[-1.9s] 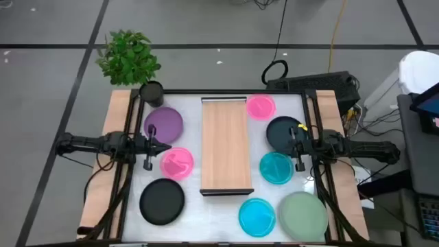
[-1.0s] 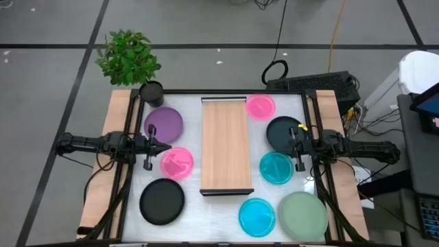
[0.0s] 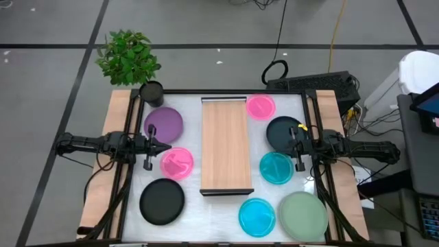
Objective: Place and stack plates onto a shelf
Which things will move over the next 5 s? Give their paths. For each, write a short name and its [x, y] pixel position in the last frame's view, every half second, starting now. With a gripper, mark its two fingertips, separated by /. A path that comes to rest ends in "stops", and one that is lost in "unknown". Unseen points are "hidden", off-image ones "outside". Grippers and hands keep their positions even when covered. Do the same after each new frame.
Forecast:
robot's left gripper: [171, 148]/[171, 148] [171, 148]/[171, 148] [171, 148]/[171, 148] [171, 148]/[171, 148] [171, 148]/[171, 148] [171, 148]/[171, 148] [171, 148]/[171, 148] [171, 148]/[171, 148] [171, 147]/[171, 147] [169, 141]/[169, 141] [171, 135]/[171, 135]
robot's right gripper: [275, 152]/[275, 152] [275, 152]/[275, 152] [275, 152]/[275, 152] [275, 152]/[275, 152] [276, 151]/[276, 151] [278, 142]/[278, 142] [278, 132]/[278, 132] [278, 125]/[278, 125] [281, 124]/[281, 124] [287, 128]/[287, 128] [282, 140]/[282, 140]

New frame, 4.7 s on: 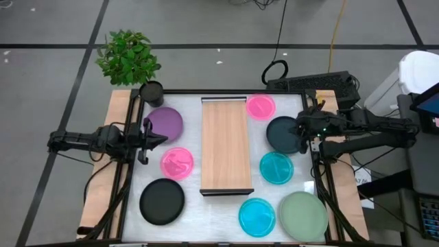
dark teal plate: [286, 134] [286, 134] [286, 134] [286, 134] [286, 134] [287, 133] [287, 130] [283, 126] [283, 124] [283, 121] [278, 119]
robot's left gripper: [169, 139]/[169, 139] [176, 135]/[176, 135] [188, 150]/[188, 150] [196, 155]/[196, 155] [199, 156]/[199, 156] stops
robot's right gripper: [286, 131]/[286, 131] [280, 146]/[280, 146] [280, 154]/[280, 154] [274, 155]/[275, 152] [275, 153]/[277, 148] [270, 147]/[272, 142] [272, 143]/[274, 139] [273, 141]/[273, 141] stops

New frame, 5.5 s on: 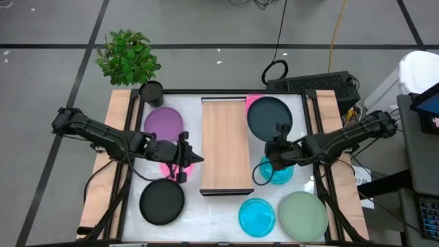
dark teal plate: [270, 119] [253, 126] [243, 141] [236, 153] [233, 156] [233, 157] [231, 158] [228, 160] [225, 160] stops
robot's left gripper: [204, 160]/[204, 160] [212, 160]/[212, 161] [217, 158]/[216, 170] [217, 159]/[215, 169] [219, 167]/[214, 175] [216, 171]/[215, 172] [215, 174]/[215, 174] [211, 175]/[210, 176] [209, 178]/[208, 179] [208, 184]/[208, 185] [209, 182]/[209, 183]
robot's right gripper: [268, 140]/[268, 140] [258, 146]/[258, 146] [254, 162]/[254, 162] [251, 171]/[251, 171] [249, 173]/[249, 173] [249, 173]/[249, 173] [248, 172]/[247, 169] [247, 173]/[244, 166] [253, 178]/[249, 168] [264, 182]/[261, 170] [264, 182]/[260, 170]

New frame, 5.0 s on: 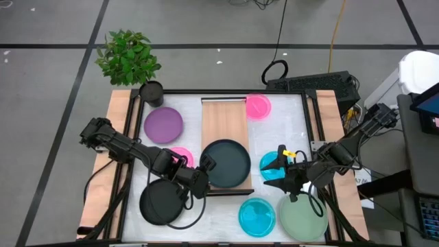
robot's left gripper: [209, 182]/[209, 183] [209, 182]/[208, 183] [213, 182]/[211, 186] [201, 173]/[200, 177] [192, 162]/[191, 166] [198, 160]/[198, 164] [200, 160]/[200, 164] [189, 156]/[189, 160] stops
robot's right gripper: [264, 182]/[260, 170] [264, 182]/[260, 170] [264, 182]/[260, 170] [264, 182]/[260, 170] [264, 183]/[260, 170] [264, 182]/[260, 170] [264, 183]/[260, 170] [259, 171]/[258, 162] [253, 164]/[253, 158] [252, 164]/[251, 158] [255, 162]/[255, 155]

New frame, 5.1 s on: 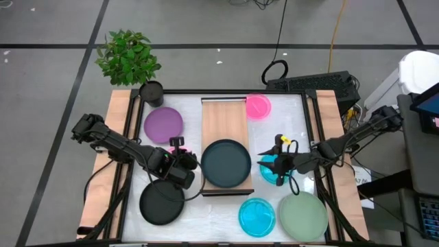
translucent blue plate: [276, 168] [276, 168] [276, 168] [276, 168] [276, 168] [278, 167] [278, 166] [277, 164] [275, 154] [266, 140] [250, 126]
robot's right gripper: [257, 161]/[257, 155] [273, 174]/[272, 168] [287, 186]/[286, 182] [287, 187]/[285, 180] [285, 183]/[284, 179] [285, 182]/[284, 180] [284, 182]/[284, 182] [283, 178]/[283, 178] [282, 168]/[282, 168] [275, 155]/[275, 155] [260, 140]/[260, 140]

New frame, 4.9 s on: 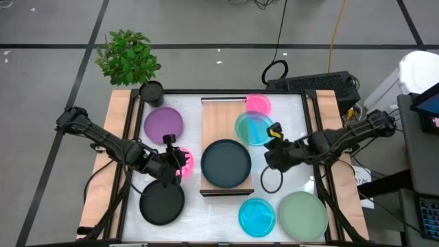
translucent blue plate: [254, 128] [237, 116] [227, 113] [224, 113] [224, 115] stops
robot's left gripper: [189, 153]/[189, 157] [189, 153]/[189, 157] [189, 154]/[189, 157] [189, 153]/[189, 157] [189, 153]/[189, 157] [189, 153]/[189, 157] [189, 153]/[189, 157] [189, 154]/[189, 158] [188, 155]/[189, 159] [186, 164]/[187, 168] [178, 171]/[179, 175]
robot's right gripper: [263, 143]/[263, 143] [250, 129]/[250, 129] [239, 124]/[239, 124] [238, 122]/[238, 122] [237, 126]/[237, 126] [236, 126]/[236, 126] [236, 127]/[235, 126] [238, 126]/[235, 122] [245, 130]/[243, 125] [257, 153]/[256, 147] [263, 168]/[261, 162]

